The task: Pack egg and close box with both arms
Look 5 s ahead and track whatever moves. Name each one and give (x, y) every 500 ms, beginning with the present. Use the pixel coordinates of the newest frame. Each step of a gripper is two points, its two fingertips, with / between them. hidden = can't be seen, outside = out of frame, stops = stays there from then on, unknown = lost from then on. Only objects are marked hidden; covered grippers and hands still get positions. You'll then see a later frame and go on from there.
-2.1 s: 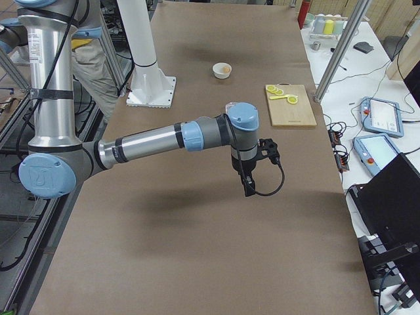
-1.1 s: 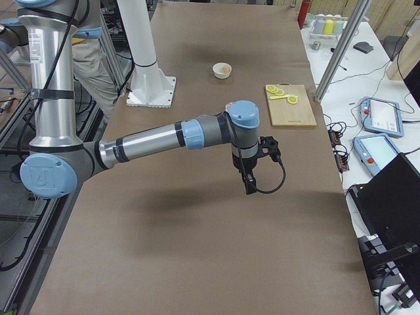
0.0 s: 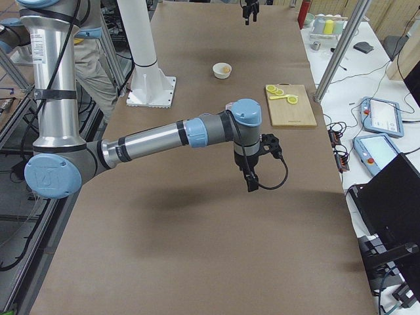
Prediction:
left gripper: (247, 25)/(255, 22) (240, 36)/(247, 33) (233, 47)/(240, 44) (226, 59)/(233, 55) (226, 64)/(233, 60) (226, 66)/(233, 63) (225, 67)/(232, 64) (222, 69)/(229, 65) stops

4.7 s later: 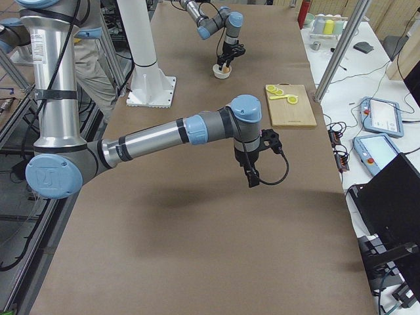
brown egg: (226, 70) (226, 70) (226, 70) (226, 70) (229, 66) (232, 59) (237, 70) (241, 81) (243, 89) (244, 93) hidden
left gripper: (220, 70)/(228, 67) (220, 71)/(227, 68) (221, 72)/(228, 68) (222, 73)/(228, 69) (224, 68)/(231, 64) (227, 61)/(234, 57) (232, 72)/(238, 68) (236, 83)/(243, 79) (238, 91)/(245, 87) (238, 97)/(244, 93) (235, 100)/(242, 96)

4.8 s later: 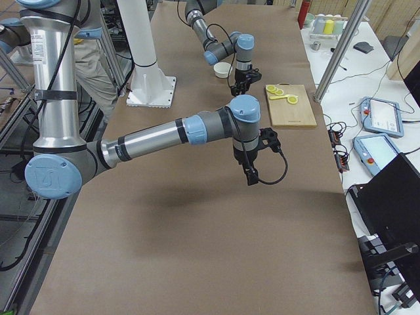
left gripper: (236, 100)/(242, 96) (235, 101)/(243, 96) (234, 101)/(244, 96) (246, 84)/(255, 79) (267, 55)/(273, 50) outside outside outside outside outside outside
right gripper: (253, 184)/(252, 180) (253, 184)/(252, 180) (253, 184)/(253, 180) (256, 180)/(255, 177) (260, 171)/(259, 167) (257, 151)/(256, 147) (254, 130)/(252, 127) (251, 117)/(249, 114) (248, 115)/(247, 112) (246, 114)/(244, 110) (246, 109)/(245, 106)

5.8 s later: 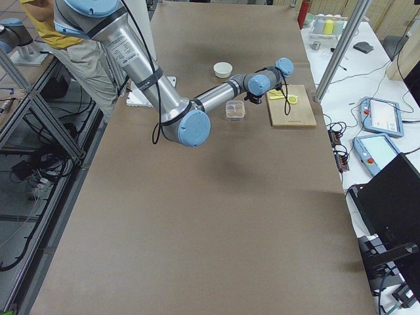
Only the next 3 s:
right gripper: (246, 100)/(245, 98) (265, 118)/(264, 115) (279, 144)/(278, 141) (283, 167)/(282, 164) (279, 182)/(278, 178) (276, 197)/(275, 193) (274, 205)/(273, 201)

